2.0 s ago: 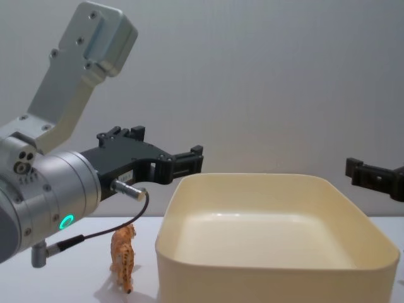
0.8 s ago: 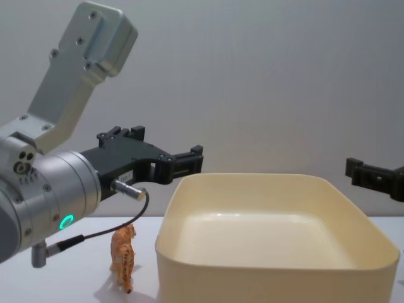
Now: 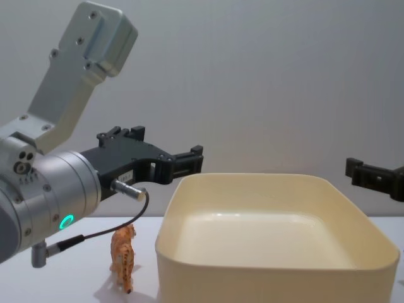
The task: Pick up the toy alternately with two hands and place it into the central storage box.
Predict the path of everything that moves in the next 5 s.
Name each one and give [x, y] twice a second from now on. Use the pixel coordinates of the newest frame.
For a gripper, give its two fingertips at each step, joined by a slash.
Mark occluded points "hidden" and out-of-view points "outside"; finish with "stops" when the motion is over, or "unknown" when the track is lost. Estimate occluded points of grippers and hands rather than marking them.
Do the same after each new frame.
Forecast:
black toy panther: hidden hidden hidden hidden hidden hidden hidden hidden hidden [402, 251] [400, 197]
robot's right gripper: [347, 163]/[403, 154] [348, 163]/[403, 153] [364, 166]/outside outside outside outside [393, 254]/outside [386, 257]/outside [395, 257]/outside [401, 253]/outside outside

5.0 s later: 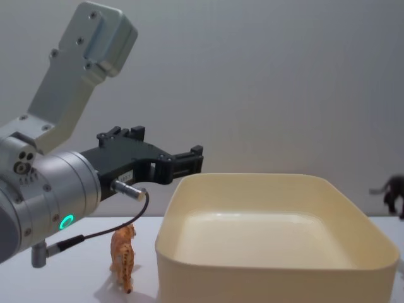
black toy panther: [400, 197] [371, 137] [324, 169] [331, 239] stops
robot's right gripper: outside [375, 138]/[392, 137] [311, 139]/[333, 137] [289, 141]/[330, 136] [331, 131]/[380, 127] [390, 153]/outside outside outside outside outside outside

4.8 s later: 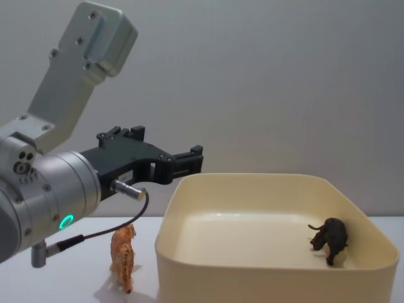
yellow toy lioness: hidden hidden hidden hidden [333, 185] [283, 252] [275, 258] stops
robot's left gripper: [139, 134]/[193, 154] [139, 134]/[193, 154] [139, 134]/[193, 154] [139, 134]/[193, 154] [139, 134]/[193, 154] [139, 134]/[193, 154] [139, 134]/[193, 154] [139, 134]/[193, 154] [115, 145]/[170, 162] [71, 172]/[126, 184] [74, 191]/[122, 203]
robot's right gripper: outside outside outside outside [323, 132]/[337, 130] [270, 135]/[300, 131] [304, 115]/[350, 112] [355, 93]/outside [371, 86]/outside [375, 83]/outside [377, 83]/outside

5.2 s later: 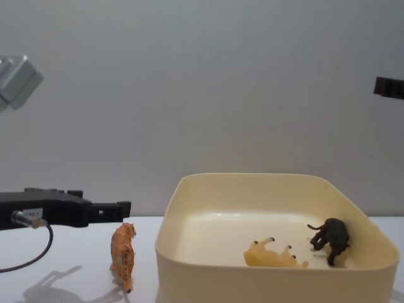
orange toy tiger: [123, 255] [123, 255] [123, 255] [125, 255] [128, 256] [128, 255] [123, 245] [126, 222] [142, 189] [165, 146] [198, 131]
robot's left gripper: [79, 198]/[124, 210] [86, 214]/[126, 224] [96, 226]/[134, 234] [109, 235]/[146, 241] [118, 246]/[150, 251] [126, 249]/[145, 252] [117, 239]/[130, 242] [120, 217]/[134, 221] [132, 177]/[146, 182] [151, 127]/[164, 134] [191, 116]/[203, 124]

